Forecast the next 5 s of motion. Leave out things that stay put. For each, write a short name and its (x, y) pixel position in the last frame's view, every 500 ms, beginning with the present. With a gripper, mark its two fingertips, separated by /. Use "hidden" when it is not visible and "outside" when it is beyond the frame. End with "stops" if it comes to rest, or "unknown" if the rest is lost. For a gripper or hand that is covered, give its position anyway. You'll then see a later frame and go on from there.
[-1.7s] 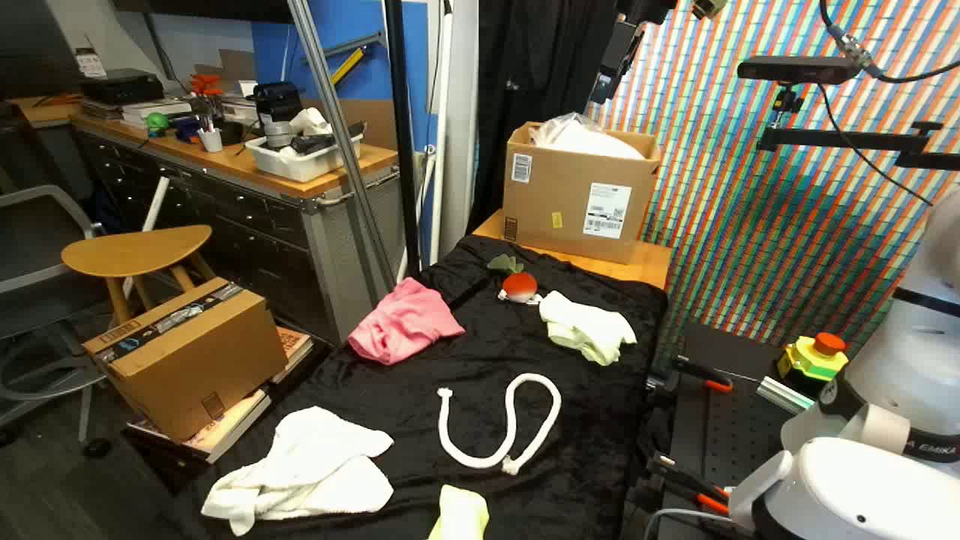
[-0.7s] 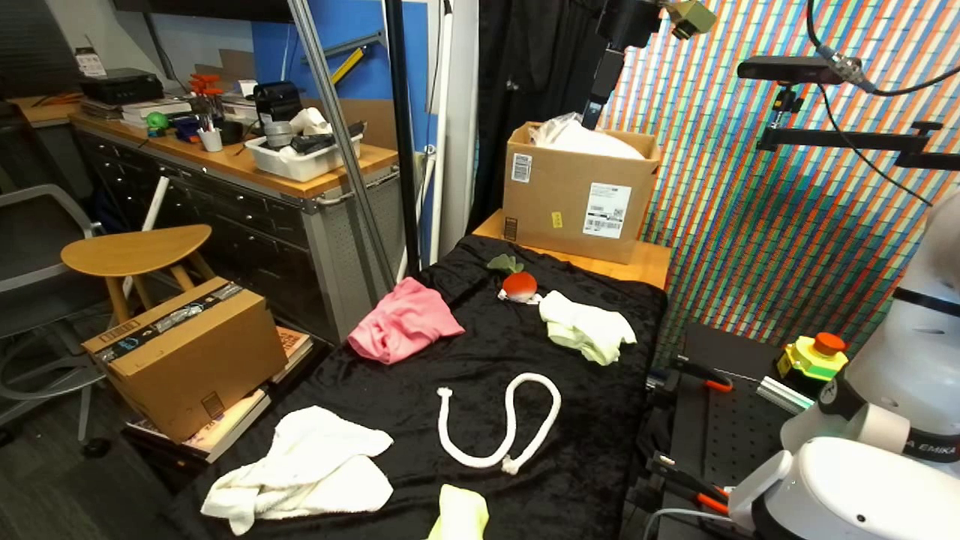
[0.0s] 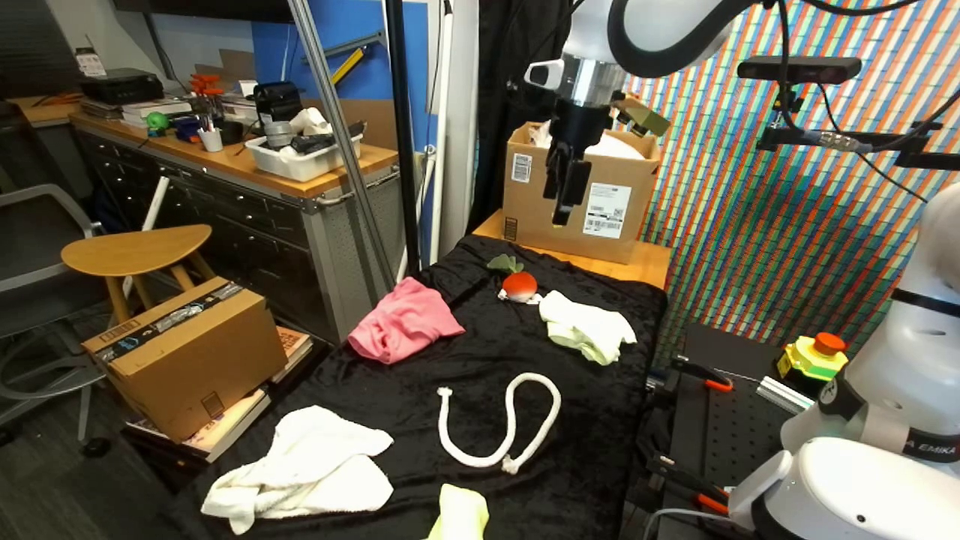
gripper: (549, 197)/(559, 222) (532, 239)/(550, 269) (512, 279)/(529, 310) (502, 311)/(522, 345) (493, 354)/(513, 392) (485, 380)/(504, 420) (489, 395)/(508, 436) (491, 409)/(512, 451) (492, 420)/(514, 464) (495, 425)/(518, 469) (497, 430)/(519, 474)

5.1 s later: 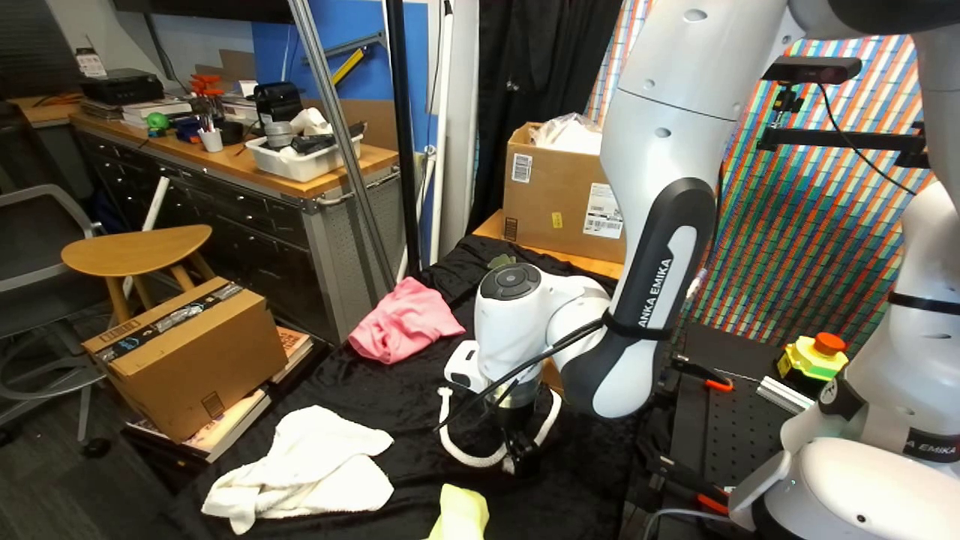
white rope: (502, 424) (502, 424) (502, 424) (502, 424) (502, 424) (501, 423) (501, 417) (502, 410) (500, 399) (471, 344) (443, 286)
gripper: (497, 430)/(519, 474) (496, 430)/(519, 474) (497, 436)/(520, 480) (496, 437)/(519, 481) (497, 448)/(508, 471) (499, 455)/(502, 462) (497, 446)/(501, 453) (500, 423)/(504, 430) (502, 419)/(506, 426) (461, 331)/(464, 338) (429, 253)/(429, 261)

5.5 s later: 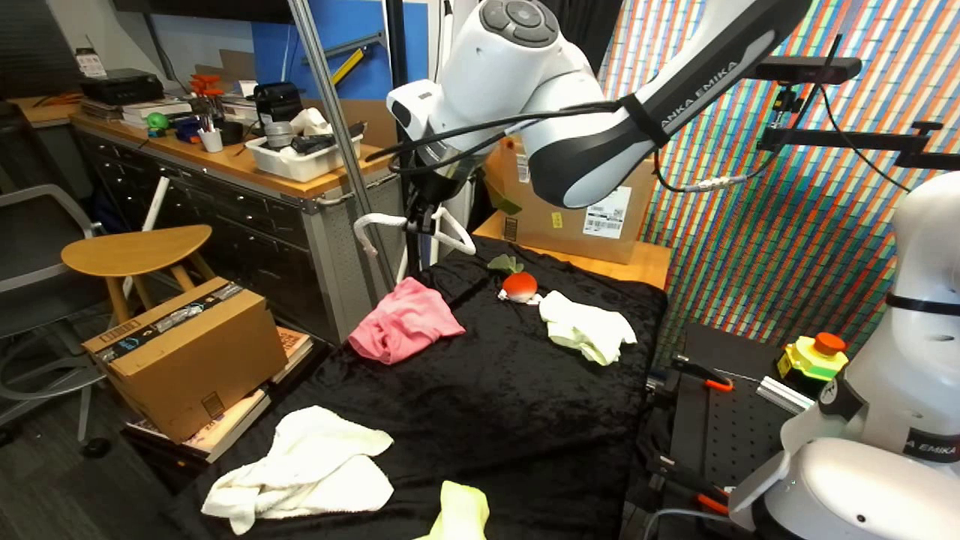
white rope: (417, 231) (412, 239) (406, 246) (408, 279) (409, 312) (410, 339) stops
gripper: (407, 221)/(407, 228) (392, 225)/(391, 232) (388, 230)/(386, 239) (392, 208)/(388, 241) (386, 223)/(384, 266) (373, 278)/(384, 328) (349, 345)/(372, 402) (331, 392)/(350, 452) (319, 415)/(323, 477) (312, 430)/(312, 492) (293, 446)/(287, 511)

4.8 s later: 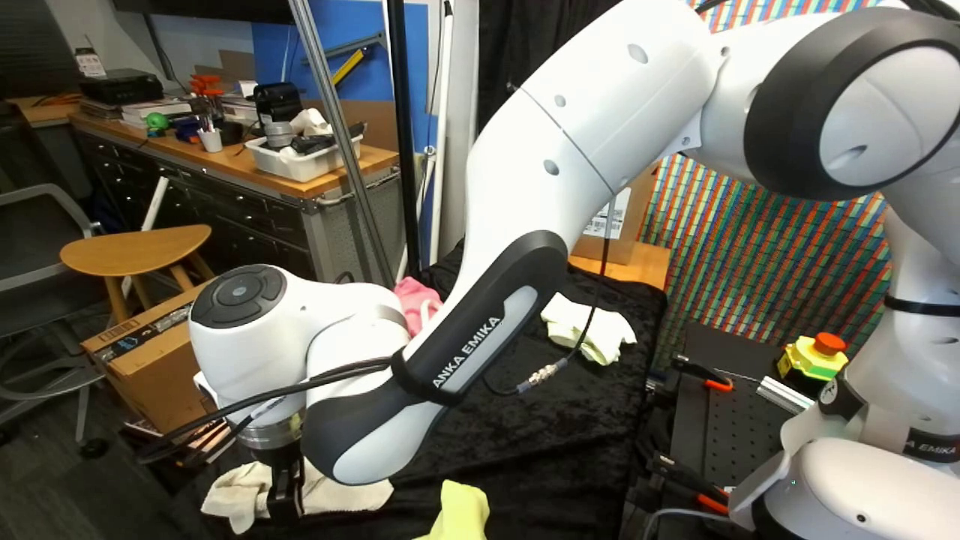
white towel: (303, 471) (303, 471) (302, 474) (302, 472) (300, 474) (293, 444) (320, 359) (386, 279) (411, 292) (418, 332) (417, 333)
gripper: (300, 442)/(296, 506) (293, 446)/(284, 508) (302, 440)/(294, 489) (298, 453)/(295, 469) (300, 464)/(299, 469) (285, 418)/(285, 423) (324, 284)/(323, 287) (392, 223)/(391, 226) (415, 226)/(414, 229) (426, 216)/(420, 237) (462, 205)/(448, 237)

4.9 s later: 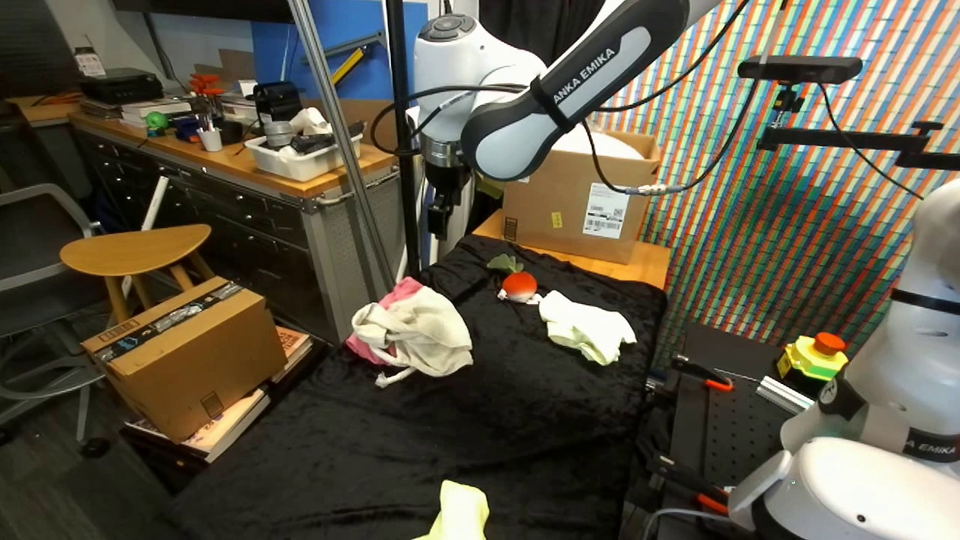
red plush radish with green leaves: (516, 279) (516, 279) (516, 279) (516, 279) (517, 280) (517, 280) (515, 280) (512, 279) (492, 277) (458, 277) (430, 288)
gripper: (454, 204)/(442, 237) (506, 229)/(489, 255) (519, 262)/(495, 281) (526, 272)/(500, 289) (531, 277)/(505, 293) (534, 282)/(512, 295) (527, 288)/(520, 292) (524, 289)/(521, 290) (506, 280)/(504, 282) (473, 278)/(472, 281) (445, 291)/(444, 294)

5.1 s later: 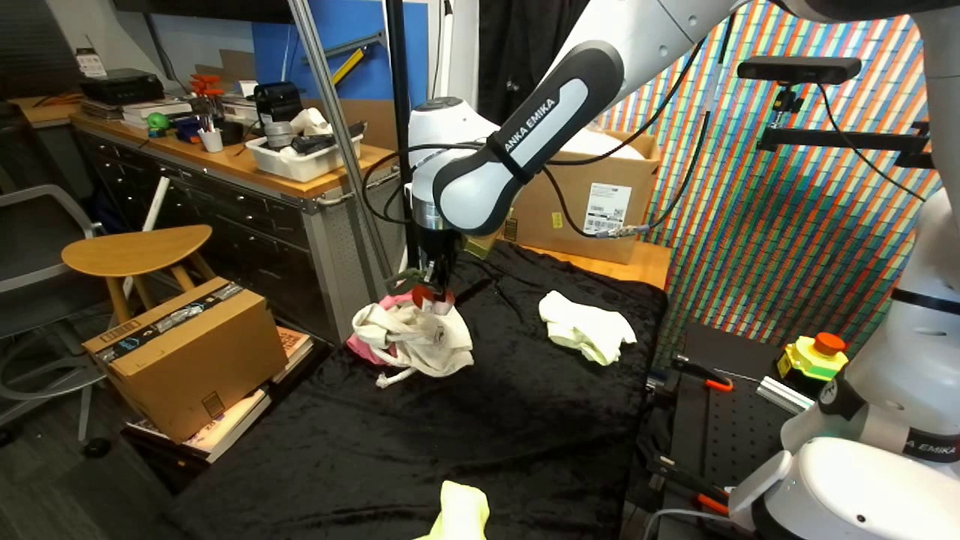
red plush radish with green leaves: (425, 291) (422, 308) stops
gripper: (442, 295)/(441, 298) (441, 317)/(439, 320) (439, 331)/(438, 333) (437, 328)/(435, 331) (439, 312)/(426, 332) (442, 299)/(424, 326) (465, 289)/(447, 316) (514, 276)/(499, 304) (546, 289)/(530, 316) (574, 302)/(556, 327) (590, 304)/(570, 329)

